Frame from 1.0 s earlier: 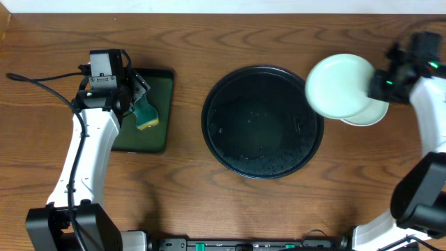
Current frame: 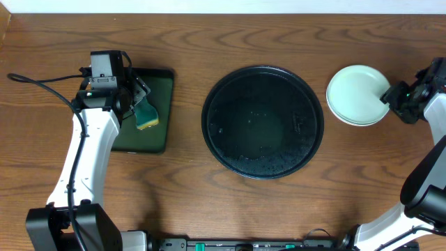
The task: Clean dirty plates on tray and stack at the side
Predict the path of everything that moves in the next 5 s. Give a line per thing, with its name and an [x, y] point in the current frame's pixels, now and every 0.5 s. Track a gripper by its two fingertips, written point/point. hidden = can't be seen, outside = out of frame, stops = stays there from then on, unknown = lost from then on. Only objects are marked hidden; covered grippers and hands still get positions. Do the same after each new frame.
left gripper: [128, 109]/[146, 95] [128, 109]/[146, 95] [128, 109]/[146, 95] [128, 109]/[146, 95] [128, 109]/[146, 95] [128, 109]/[146, 95] [128, 109]/[146, 95] [128, 109]/[146, 95] [128, 109]/[146, 95] [128, 109]/[146, 95] [132, 122]/[153, 107]
right gripper: [381, 100]/[385, 96] [357, 121]/[364, 113] [332, 142]/[344, 130] [329, 146]/[340, 132] [324, 148]/[332, 132] [314, 156]/[343, 145] [316, 150]/[352, 141] [320, 146]/[359, 140] stops

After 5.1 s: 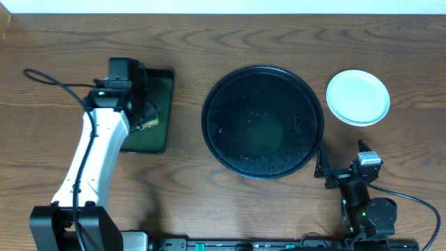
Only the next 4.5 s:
left gripper: [132, 125]/[155, 109] [128, 131]/[156, 121] [124, 137]/[157, 132] [114, 150]/[145, 143] [113, 149]/[144, 140] [116, 146]/[148, 141] [117, 144]/[151, 144] stops

